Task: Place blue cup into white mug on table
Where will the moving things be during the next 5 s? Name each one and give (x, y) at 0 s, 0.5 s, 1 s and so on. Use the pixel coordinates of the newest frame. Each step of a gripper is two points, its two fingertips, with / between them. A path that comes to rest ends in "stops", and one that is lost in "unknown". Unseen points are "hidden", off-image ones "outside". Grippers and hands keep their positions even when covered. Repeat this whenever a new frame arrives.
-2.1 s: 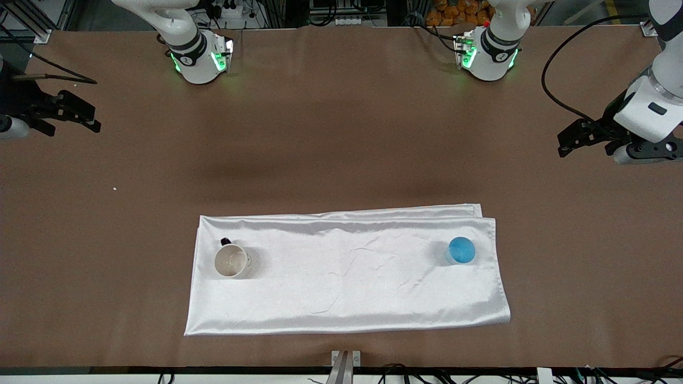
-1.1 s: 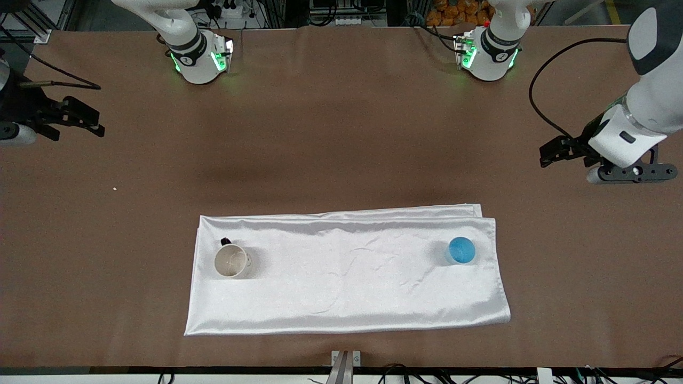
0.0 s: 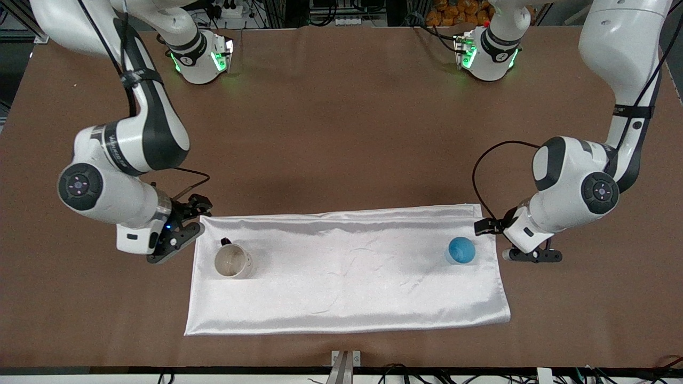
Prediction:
white mug: (233, 261) (233, 261) (233, 261) (233, 261) (233, 267) (234, 272) (234, 271) (232, 256) (233, 230) (262, 197) (284, 182)
blue cup: (460, 251) (460, 251) (460, 251) (460, 251) (460, 251) (460, 251) (463, 252) (469, 252) (465, 241) (442, 233) (431, 229)
robot's left gripper: (477, 233)/(507, 235) (468, 239)/(498, 241) (465, 245)/(495, 246) (459, 250)/(486, 251) (464, 252)/(478, 253) (469, 254)/(470, 255) (470, 257)/(471, 257) (480, 254)/(481, 254) (479, 246)/(480, 246) (454, 237)/(455, 237) (437, 230)/(439, 230)
robot's right gripper: (179, 234)/(208, 214) (201, 249)/(226, 228) (206, 259)/(230, 239) (206, 259)/(231, 240) (212, 267)/(235, 249) (223, 261)/(228, 257) (226, 256)/(229, 254) (225, 238)/(228, 237) (222, 214)/(225, 213) (253, 178)/(256, 177) (286, 156)/(289, 156)

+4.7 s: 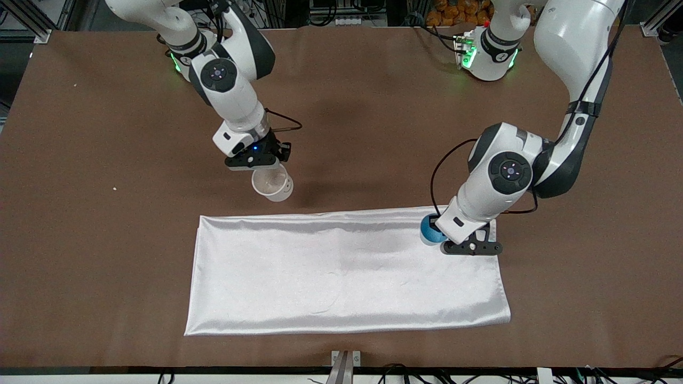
white mug: (273, 183) (291, 180) (309, 177) (327, 174) (329, 175) (332, 175) stops
blue cup: (432, 229) (430, 229) (429, 228) (427, 227) (424, 226) (420, 225) (417, 224) (384, 203) (350, 176) (333, 159) (335, 170)
robot's left gripper: (444, 233)/(445, 233) (436, 229)/(438, 229) (438, 229)/(439, 229) (438, 230)/(439, 230) (435, 229)/(436, 229) (435, 229)/(436, 229) (428, 226)/(429, 226) (397, 204)/(398, 204) (359, 171)/(361, 171) (344, 154)/(346, 153) (344, 159)/(346, 159)
robot's right gripper: (275, 165)/(278, 165) (296, 152)/(299, 152) (319, 158)/(322, 158) (328, 158)/(331, 158) (332, 158)/(335, 158) (327, 158)/(344, 159) (321, 156)/(349, 159) (266, 192)/(298, 195) (158, 240)/(193, 237) (134, 247)/(171, 242) (96, 242)/(132, 235)

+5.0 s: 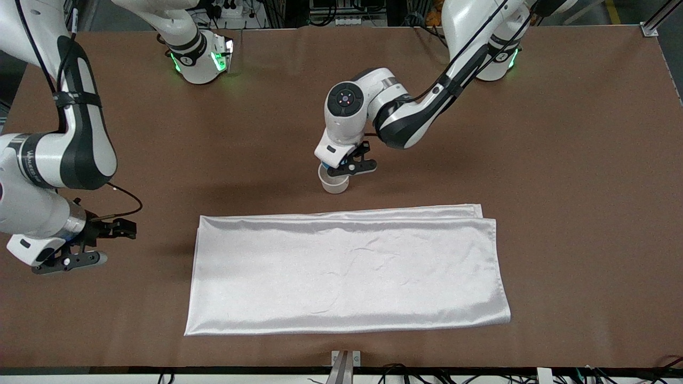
robot's left gripper: (344, 159)/(346, 159) (340, 169)/(348, 168) (346, 193)/(379, 190) (411, 196)/(450, 191) (468, 205)/(506, 194) (502, 207)/(542, 198) (559, 200)/(602, 195) (572, 184)/(615, 180) (571, 166)/(613, 163) (579, 159)/(623, 159) (573, 152)/(618, 154)
robot's right gripper: (96, 242)/(132, 235) (92, 216)/(128, 210) (92, 181)/(128, 176) (80, 183)/(118, 178) (59, 164)/(100, 160) (41, 149)/(85, 145) (38, 142)/(82, 139) (35, 140)/(80, 137) (30, 139)/(75, 137) stops

